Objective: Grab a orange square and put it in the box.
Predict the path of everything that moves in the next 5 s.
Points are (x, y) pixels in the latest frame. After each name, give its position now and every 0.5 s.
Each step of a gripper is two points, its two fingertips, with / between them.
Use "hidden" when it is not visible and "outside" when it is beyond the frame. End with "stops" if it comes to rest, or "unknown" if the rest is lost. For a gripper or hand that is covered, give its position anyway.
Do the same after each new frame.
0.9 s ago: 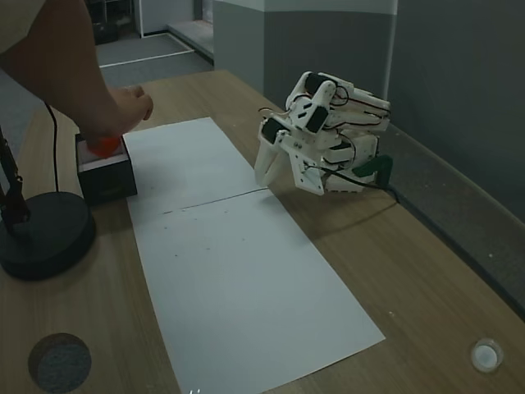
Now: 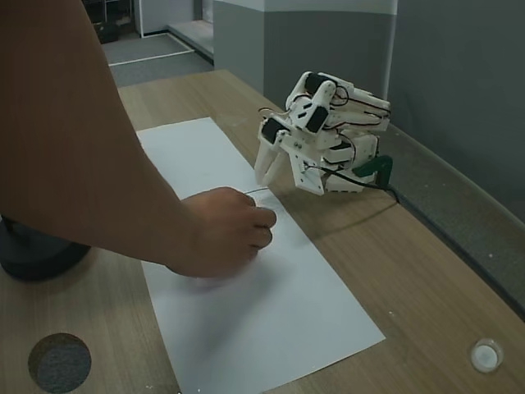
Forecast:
orange cube: hidden hidden hidden (208, 237) (208, 237) (212, 236) (152, 169) (107, 80) (101, 126) (101, 145) (100, 164)
white robot gripper: (258, 184)/(263, 185) (251, 161)/(260, 173) (243, 138)/(256, 160) (224, 155)/(249, 172) (188, 232)/(236, 222) (189, 237)/(226, 222) (133, 165)/(162, 158) (94, 68)/(121, 76) (89, 117)/(115, 121) (105, 104)/(128, 111) (121, 91)/(142, 101)

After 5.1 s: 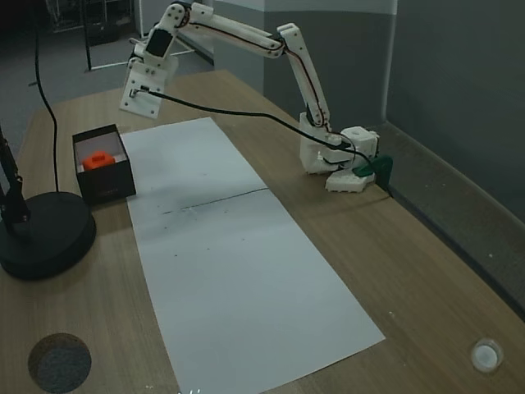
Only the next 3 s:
white robot gripper: (125, 89)/(144, 98) (198, 70)/(205, 74) (235, 83)/(238, 87) (244, 107)/(247, 112) (240, 155)/(245, 159) (253, 177)/(259, 179) (257, 180)/(262, 182)

